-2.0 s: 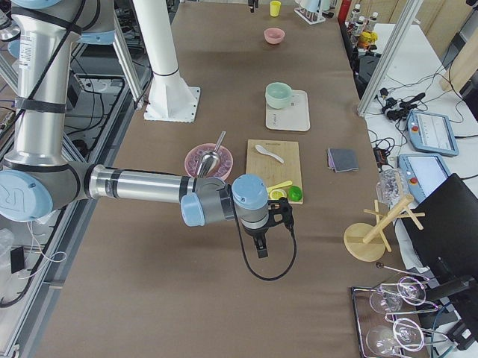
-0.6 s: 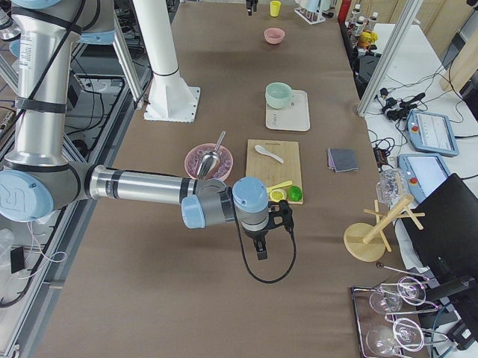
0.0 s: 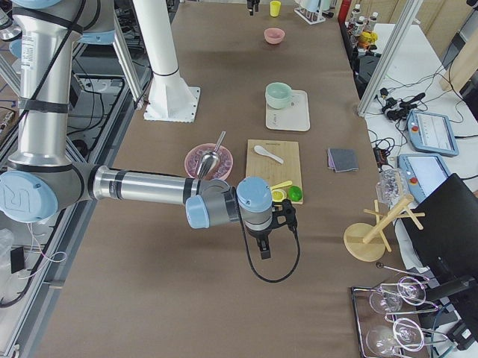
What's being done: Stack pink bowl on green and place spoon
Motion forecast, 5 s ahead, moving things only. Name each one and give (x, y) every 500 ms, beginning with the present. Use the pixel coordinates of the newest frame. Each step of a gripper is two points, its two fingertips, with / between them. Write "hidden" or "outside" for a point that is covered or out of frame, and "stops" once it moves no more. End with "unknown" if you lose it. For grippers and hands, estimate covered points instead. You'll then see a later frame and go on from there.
robot's left gripper: (252, 14)/(247, 17) (253, 14)/(248, 17) (252, 14)/(248, 17) (253, 14)/(248, 18) (259, 17)/(256, 21) (268, 26)/(265, 31) (268, 32)/(266, 36) (269, 34)/(267, 36) (271, 30)/(270, 33) (274, 30)/(272, 34) (271, 35)/(270, 37)
robot's right gripper: (259, 227)/(265, 252) (262, 222)/(269, 247) (263, 219)/(270, 244) (267, 210)/(274, 234) (276, 184)/(280, 207) (277, 178)/(281, 200) (278, 176)/(282, 198) (278, 172)/(281, 194) stops

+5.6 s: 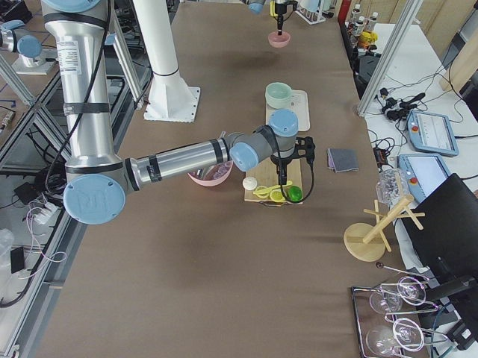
small pink bowl: (279, 40) (278, 55) (277, 71) (277, 82) (278, 87) (278, 88) (278, 88) (278, 88) hidden hidden hidden
white spoon: hidden hidden hidden (267, 153) (267, 153) (267, 153) (267, 153) (269, 146) (277, 120) (284, 97) (284, 93)
robot's left gripper: (275, 37)/(275, 37) (281, 40)/(281, 40) (273, 66)/(273, 66) (273, 79)/(273, 79) (277, 79)/(277, 80) (279, 71)/(279, 79) (279, 68)/(279, 75) (280, 66)/(280, 73) (291, 39)/(292, 46) (294, 27)/(293, 35) (292, 16)/(291, 23)
robot's right gripper: (280, 160)/(281, 181) (278, 137)/(277, 156) (273, 129)/(271, 146) (270, 130)/(268, 147) (268, 138)/(264, 153) (274, 144)/(268, 157) (275, 150)/(269, 161) (272, 155)/(271, 158) (279, 133)/(277, 135) (288, 89)/(286, 92) (286, 81)/(285, 83)

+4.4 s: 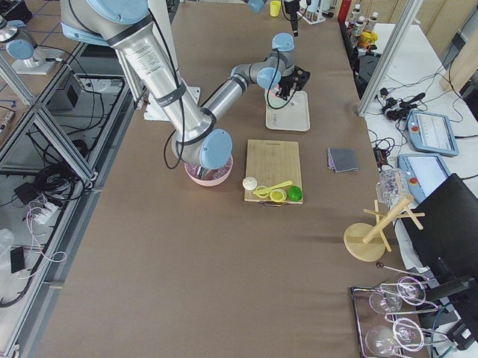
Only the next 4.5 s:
robot's left gripper: (292, 30)/(292, 38) (293, 18)/(293, 25) (289, 14)/(289, 21) (289, 10)/(289, 17) outside/(284, 4) outside/(281, 3) outside/(281, 3) outside/(280, 3) stops
robot's right gripper: (287, 98)/(285, 101) (287, 82)/(285, 84) (285, 80)/(284, 83) (287, 83)/(281, 93) (290, 125)/(285, 143) (300, 192)/(301, 216) (303, 228)/(308, 255) stops

